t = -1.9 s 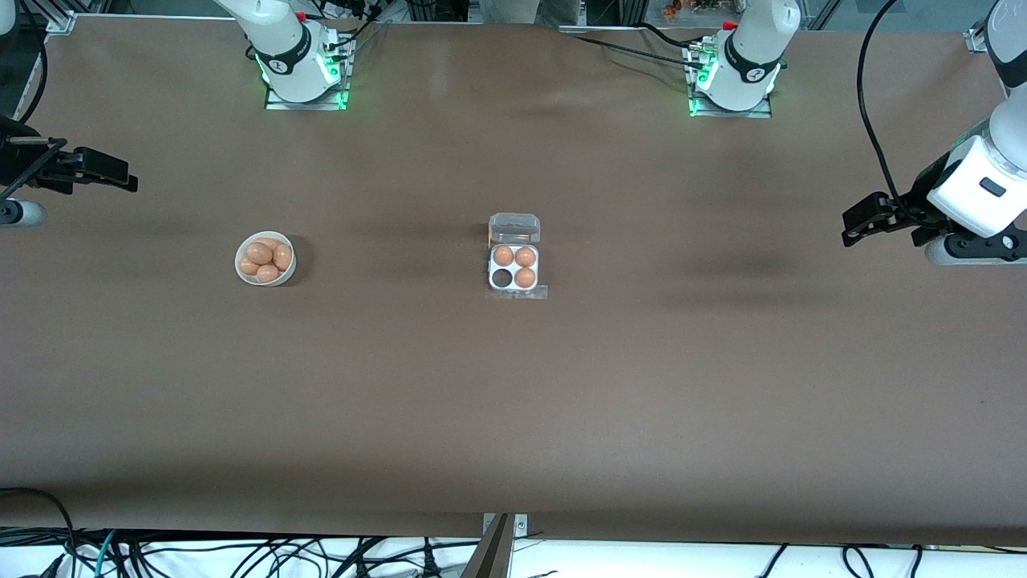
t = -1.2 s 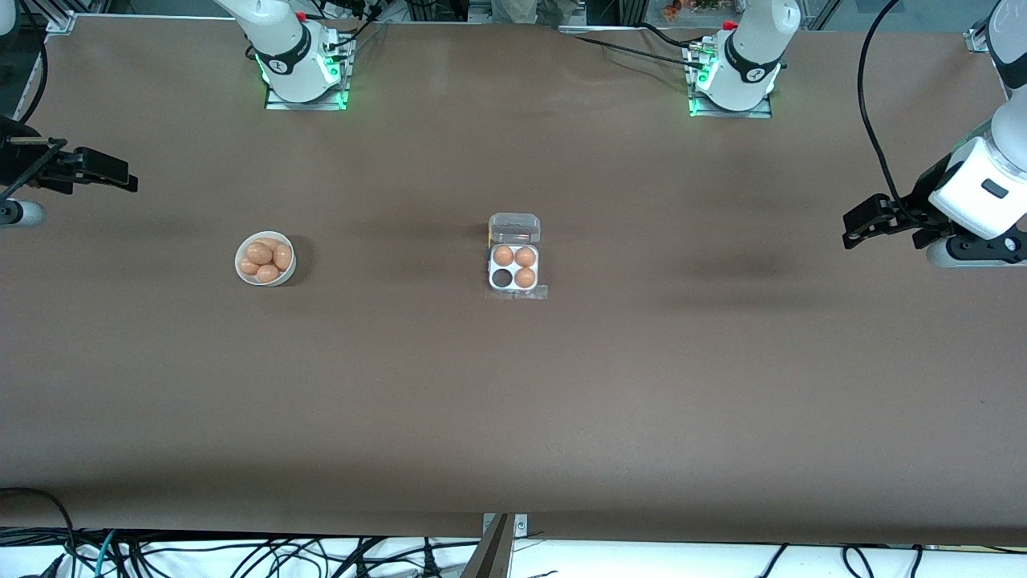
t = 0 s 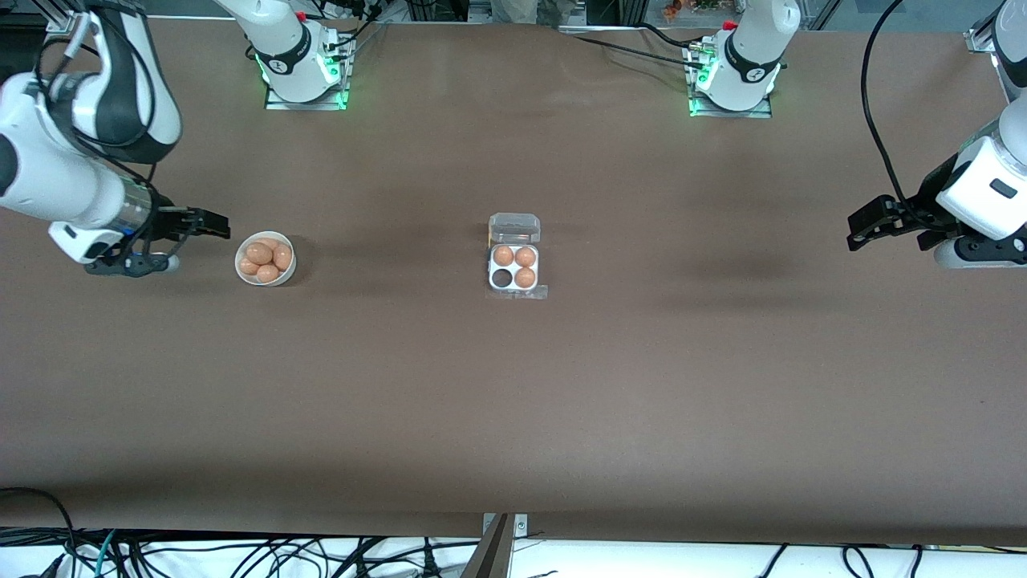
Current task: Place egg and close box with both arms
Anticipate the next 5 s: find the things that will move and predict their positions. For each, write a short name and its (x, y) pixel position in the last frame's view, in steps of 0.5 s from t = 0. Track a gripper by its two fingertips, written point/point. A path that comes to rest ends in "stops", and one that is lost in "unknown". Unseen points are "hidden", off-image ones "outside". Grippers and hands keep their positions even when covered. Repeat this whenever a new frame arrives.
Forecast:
brown egg: (260, 252) (260, 252) (260, 252) (260, 252) (261, 255) (262, 256) (252, 249) (241, 238) (229, 228) (387, 277) (465, 283)
robot's right gripper: (177, 235)/(224, 233) (211, 245)/(254, 243) (229, 247)/(270, 245) (231, 249)/(272, 247) (247, 251)/(270, 249) (253, 252)/(273, 251) (219, 238)/(242, 236) (126, 189)/(155, 187) (219, 219)/(248, 220) (378, 269)/(404, 271) (448, 273)/(471, 276)

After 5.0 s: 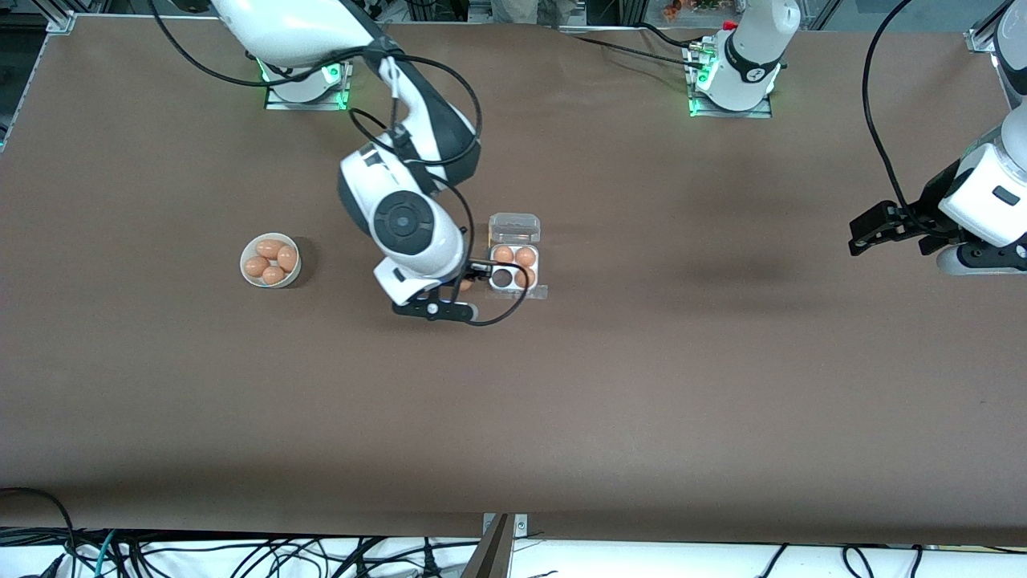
brown egg: (465, 283) (479, 281) (492, 280) (502, 279) stops
robot's left gripper: (854, 249)/(919, 247) (854, 249)/(919, 248) (851, 252)/(915, 250) (851, 252)/(915, 250) (778, 238)/(838, 239) (635, 191)/(661, 189) (566, 179)/(567, 179) (529, 190)/(529, 190) (520, 194)/(520, 194) (523, 226)/(524, 226) (567, 257)/(594, 254)
robot's right gripper: (448, 273)/(471, 276) (482, 275)/(503, 278) (491, 270)/(512, 273) (485, 265)/(522, 271) (458, 267)/(502, 275) (325, 261)/(377, 265) (208, 224)/(262, 225) (157, 206)/(212, 206) (149, 206)/(203, 206) (143, 205)/(199, 205) (136, 206)/(193, 205)

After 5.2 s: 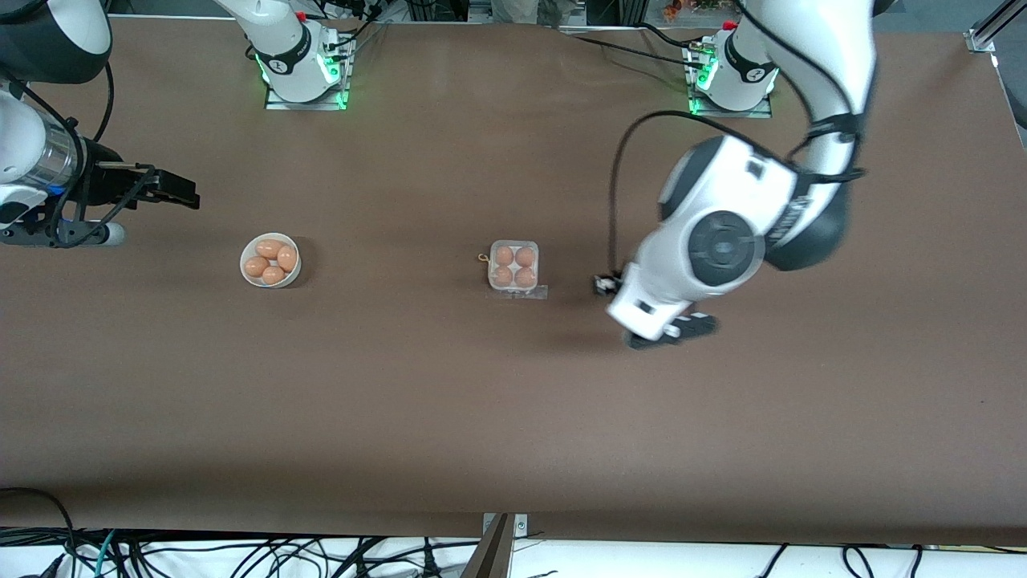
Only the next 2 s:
robot's left gripper: (605, 286)/(643, 278) (701, 329)/(758, 321) (821, 306)/(886, 301) (840, 241)/(905, 235) (844, 235)/(906, 228)

